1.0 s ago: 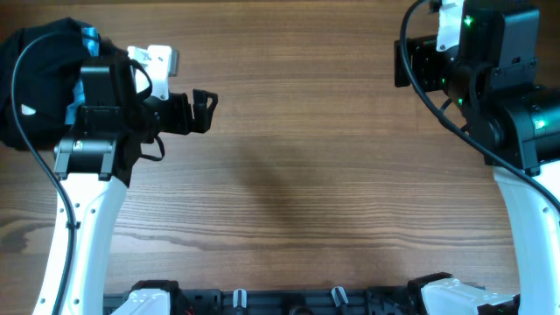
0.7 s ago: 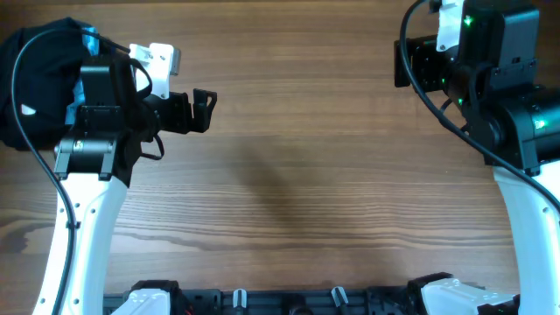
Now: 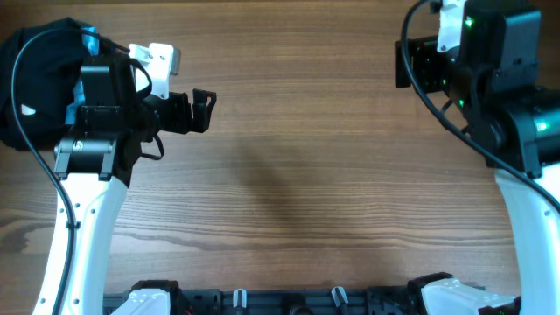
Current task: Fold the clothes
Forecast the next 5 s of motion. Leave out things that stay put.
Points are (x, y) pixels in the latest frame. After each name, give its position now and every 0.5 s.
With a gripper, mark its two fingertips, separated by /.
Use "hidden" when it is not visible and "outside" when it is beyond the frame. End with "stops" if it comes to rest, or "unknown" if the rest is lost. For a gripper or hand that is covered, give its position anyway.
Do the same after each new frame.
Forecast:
robot's left gripper: (167, 89)/(212, 97) (167, 89)/(212, 97) (167, 90)/(212, 97) (167, 90)/(212, 97) (167, 90)/(212, 97) (167, 90)/(212, 97) (168, 95)/(213, 103) (156, 85)/(207, 101) (163, 137)/(213, 155) (163, 150)/(213, 167) (160, 154)/(210, 170)
robot's right gripper: (402, 46)/(466, 34) (500, 62)/outside (420, 141)/(480, 135) (399, 157)/(452, 149) (387, 165)/(435, 157) stops

